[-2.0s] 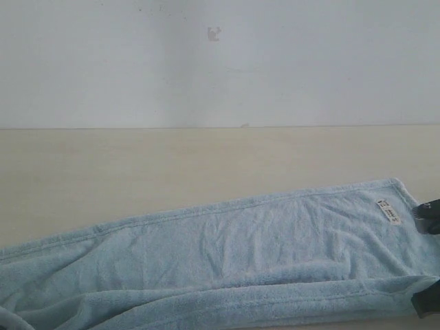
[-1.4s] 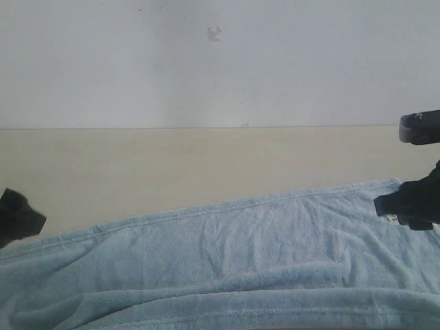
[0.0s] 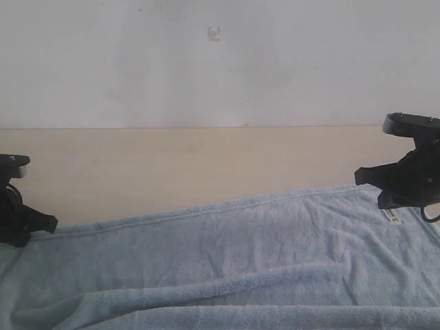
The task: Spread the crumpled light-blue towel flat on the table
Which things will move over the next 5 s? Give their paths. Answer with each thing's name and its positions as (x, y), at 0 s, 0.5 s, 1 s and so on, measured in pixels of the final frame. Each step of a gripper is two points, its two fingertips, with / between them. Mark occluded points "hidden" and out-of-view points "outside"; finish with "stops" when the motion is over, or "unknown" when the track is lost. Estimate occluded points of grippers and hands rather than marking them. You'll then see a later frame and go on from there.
light-blue towel: (239, 267) (228, 266) (228, 266) (228, 266) (228, 266) (228, 266) (228, 266) (228, 265) (226, 261) (225, 254) (227, 250)
robot's left gripper: (22, 245)/(25, 245) (40, 202)/(43, 202) (28, 229)/(30, 229) (34, 216)/(37, 216) (30, 210)/(33, 210) (41, 241)/(43, 240) (35, 244)/(37, 244) (58, 225)/(60, 225) (65, 228)/(67, 228) (86, 196)/(88, 196) (87, 157)/(89, 157)
robot's right gripper: (380, 205)/(381, 205) (386, 196)/(386, 196) (401, 210)/(402, 210) (400, 213)/(400, 213) (386, 181)/(387, 181) (360, 165)/(360, 165) (352, 192)/(352, 192) (359, 192)/(360, 192) (367, 202)/(367, 202) (375, 188)/(375, 188) (384, 174)/(384, 174)

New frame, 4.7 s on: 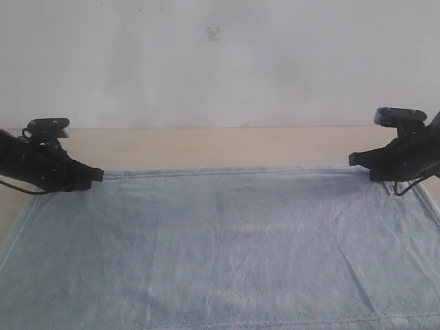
light-blue towel: (225, 250) (228, 249) (231, 248) (233, 244) (235, 235) (236, 232) stops
robot's left gripper: (88, 187)/(90, 187) (84, 167)/(86, 167) (73, 192)/(75, 192) (70, 200)/(72, 200) (80, 178)/(82, 179) (81, 128)/(83, 128) outside outside stops
robot's right gripper: (377, 187)/(377, 187) (401, 183)/(402, 183) (429, 201)/(429, 201) (430, 195)/(430, 195) (431, 190)/(431, 190) outside (417, 143)/(417, 143) (421, 181)/(422, 181) outside outside outside

